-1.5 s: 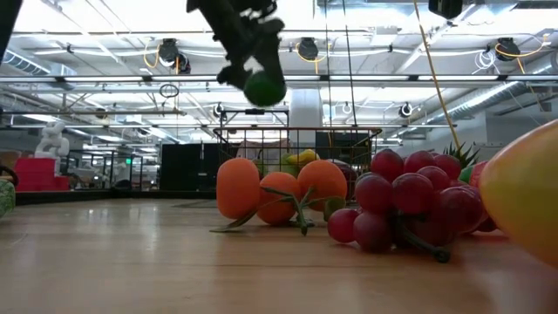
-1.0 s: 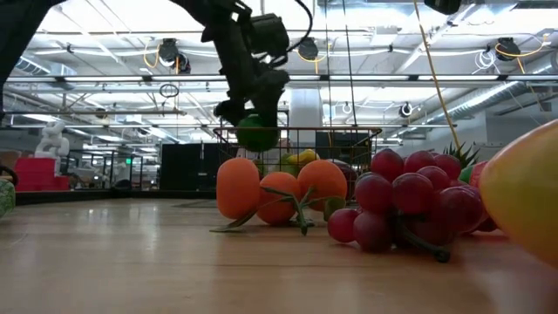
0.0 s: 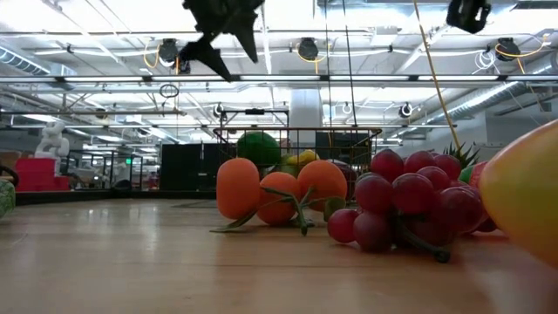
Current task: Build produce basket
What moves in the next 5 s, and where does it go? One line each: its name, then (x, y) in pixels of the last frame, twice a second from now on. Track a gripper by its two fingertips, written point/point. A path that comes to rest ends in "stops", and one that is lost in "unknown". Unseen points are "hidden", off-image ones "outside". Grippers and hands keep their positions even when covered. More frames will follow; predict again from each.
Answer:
red bell pepper: (505, 195) (505, 195) (505, 195) (505, 195) (505, 195) (503, 195) (502, 195) (496, 189) (405, 105) (347, 34) hidden
robot's left gripper: (231, 80)/(255, 62) (199, 62)/(212, 45) (170, 56)/(174, 43) (153, 52)/(154, 38) (153, 51)/(152, 37) (154, 52)/(154, 38) (164, 61)/(167, 48) stops
robot's right gripper: outside (448, 3)/(448, 3) (479, 38)/(496, 52) (452, 71)/(523, 95) (467, 115)/(542, 136) (472, 145)/(546, 167) (472, 164)/(546, 190) (464, 159)/(536, 189) (364, 70)/(417, 126) outside/(341, 52) outside

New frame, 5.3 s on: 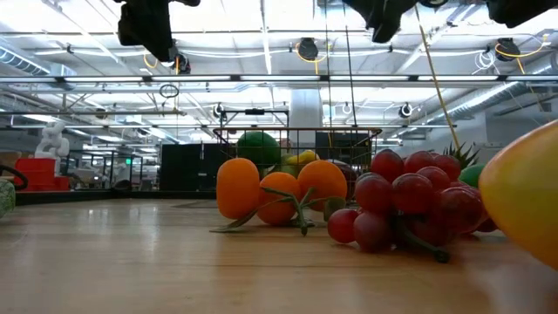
robot's left gripper: (165, 61)/(168, 49) (192, 46)/(195, 31) (217, 31)/(221, 15) (221, 33)/(225, 17) (221, 33)/(225, 17) (222, 35)/(228, 21) (224, 38)/(229, 24) (224, 39)/(230, 26) (225, 39)/(230, 26) (226, 38)/(229, 26) (228, 41)/(232, 31)

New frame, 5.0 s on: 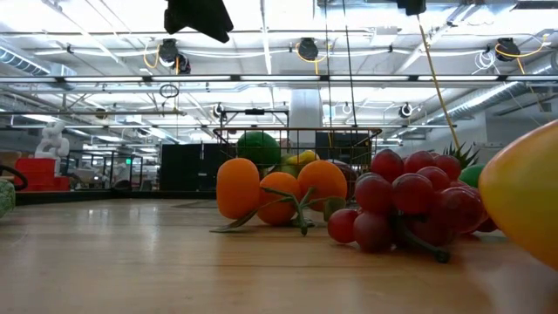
red bell pepper: hidden (323, 15) (328, 90) (330, 116) (338, 123) (338, 121) (339, 118) (341, 117) (340, 128) (340, 149) (340, 154)
robot's left gripper: (228, 41)/(232, 31) (228, 41)/(232, 31) (227, 41)/(232, 30) (227, 41)/(232, 30) (227, 39)/(232, 28) (240, 32)/(245, 21) (315, 29)/(325, 21) (341, 78)/(356, 75) (333, 115)/(336, 114) (333, 111)/(335, 110) (302, 42)/(304, 41)
robot's right gripper: outside outside/(332, 35) (312, 75)/(340, 103) (313, 103)/(343, 127) (320, 108)/(349, 130) (320, 103)/(347, 128) (323, 101)/(351, 129) (325, 102)/(354, 130) (325, 99)/(353, 128) (332, 101)/(360, 130) (330, 72)/(356, 107)

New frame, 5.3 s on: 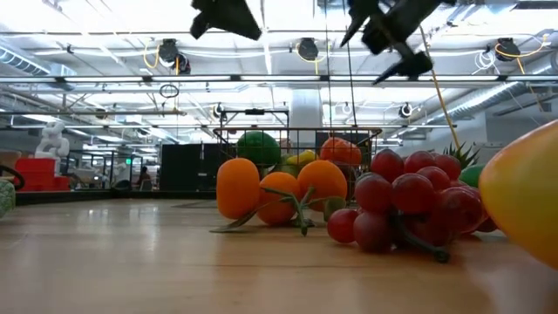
green avocado: (489, 188) (489, 188) (489, 188) (489, 188) (489, 188) (489, 188) (489, 188) (489, 188) (489, 188) (496, 179) (465, 127)
robot's left gripper: (260, 38)/(262, 36) (223, 52)/(224, 50) (216, 35)/(217, 33) (220, 39)/(221, 37) (224, 46)/(226, 43) (226, 47)/(228, 45) (229, 43)/(231, 41) (229, 43)/(231, 40) (226, 45)/(234, 37) (226, 46)/(233, 36) (209, 50)/(215, 39)
robot's right gripper: (342, 41)/(373, 76) (392, 19)/(441, 51) (415, 26)/(459, 59) (435, 35)/(424, 64) (490, 109)/(445, 122) (474, 138)/(440, 142) (486, 163)/(456, 165) (498, 170)/(459, 173) (508, 184)/(464, 186) (509, 180)/(479, 184) (460, 114)/(463, 145)

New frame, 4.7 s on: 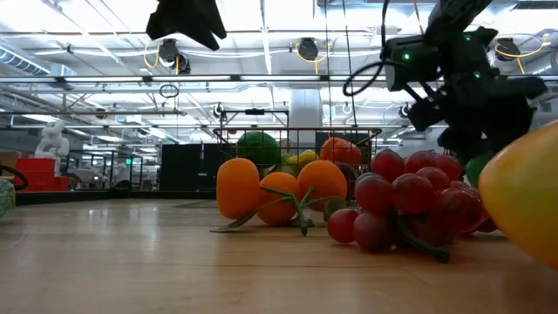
green avocado: (500, 174) (442, 96) hidden hidden hidden hidden hidden hidden hidden hidden hidden
robot's left gripper: (217, 49)/(224, 38) (203, 49)/(207, 37) (185, 31)/(187, 16) (188, 24)/(190, 8) (189, 24)/(192, 7) (192, 29)/(198, 13) (202, 32)/(208, 17) (226, 19)/(234, 4) stops
robot's right gripper: (506, 162)/(486, 175) (410, 58)/(420, 102) outside outside outside outside outside outside outside outside outside

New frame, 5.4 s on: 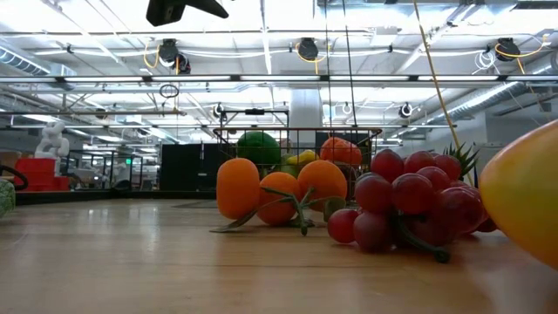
green avocado: hidden hidden (292, 30) (294, 90) (293, 150) (284, 164) stops
yellow banana: (304, 161) (304, 161) (304, 161) (304, 161) (313, 156) stops
robot's left gripper: (227, 16)/outside (182, 37)/(188, 23) (145, 66)/(151, 57) (136, 84)/(143, 76) (139, 82)/(148, 74) (120, 58)/(128, 44) (79, 21)/outside outside outside (17, 100)/outside (100, 80)/outside
robot's right gripper: outside outside (280, 9)/(291, 41) (286, 77)/(300, 98) (284, 103)/(302, 118) (282, 59)/(300, 86) outside/(310, 7) outside outside outside outside

